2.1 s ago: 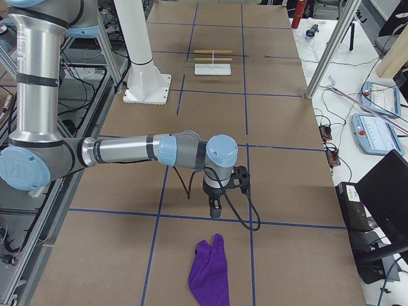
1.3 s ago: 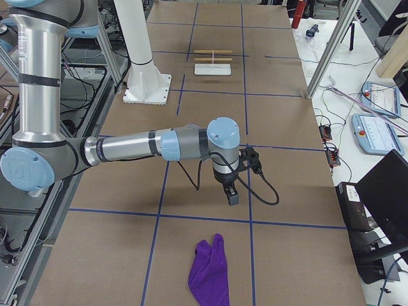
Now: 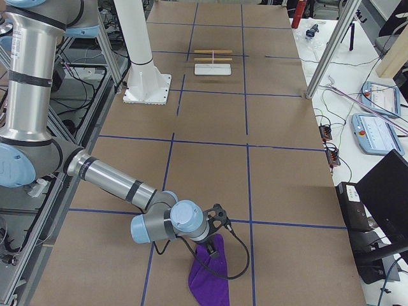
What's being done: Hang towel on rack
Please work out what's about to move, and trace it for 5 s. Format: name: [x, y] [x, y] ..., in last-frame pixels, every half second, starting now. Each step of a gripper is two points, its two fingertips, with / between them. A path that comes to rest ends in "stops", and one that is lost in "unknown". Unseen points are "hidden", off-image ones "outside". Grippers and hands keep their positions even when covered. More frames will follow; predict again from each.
purple towel: [210, 273] [210, 273] [210, 273] [210, 273] [210, 273] [210, 273] [212, 272] [216, 270] [228, 245] [244, 211] [248, 168]
robot's left gripper: outside outside outside outside outside outside outside outside outside outside outside/[250, 2]
robot's right gripper: [203, 230]/[215, 251] [200, 252]/[211, 272] [193, 266]/[203, 283] [190, 274]/[199, 289] [190, 279]/[198, 294] [189, 279]/[196, 293] [189, 277]/[196, 290] [197, 279]/[198, 280] [216, 261]/[216, 261] [241, 212]/[242, 213] [246, 153]/[246, 154]

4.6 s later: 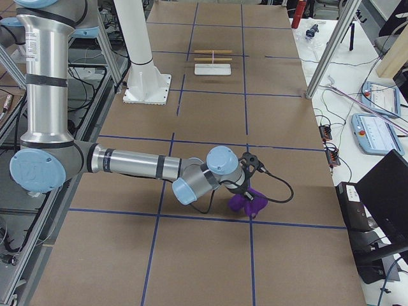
purple towel: [248, 202] [248, 155] [245, 115] [236, 90] [231, 78] [228, 73] [226, 71] [226, 71] [227, 71] [226, 65] [225, 59]
robot's left gripper: outside [254, 1]/[251, 6] [243, 29]/[246, 31] [239, 48]/[243, 49] [235, 55]/[241, 56] [228, 60]/[235, 61] [227, 62]/[230, 62] [228, 61]/[228, 61] [226, 57]/[226, 57] [223, 49]/[223, 49] [224, 45]/[224, 45]
robot's right gripper: [245, 196]/[245, 196] [246, 139]/[246, 140] [243, 103]/[243, 104] [232, 74]/[233, 74] [224, 62]/[224, 63] [222, 59]/[223, 60] [222, 59]/[223, 59] [220, 58]/[221, 59] [212, 59]/[219, 69] [225, 83]/[233, 94] [232, 111]/[244, 120]

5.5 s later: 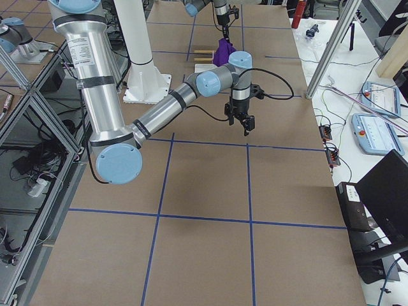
robot's left gripper: [227, 41]/[227, 42] [227, 42]/[227, 42] [231, 35]/[229, 40] [240, 13]/[235, 20] [235, 1]/[234, 7] outside/[225, 2] outside stops
robot's right gripper: [232, 125]/[246, 135] [232, 126]/[246, 136] [231, 148]/[243, 161] [225, 178]/[230, 198] [212, 195]/[213, 217] [212, 195]/[212, 217] [214, 194]/[214, 216] stops

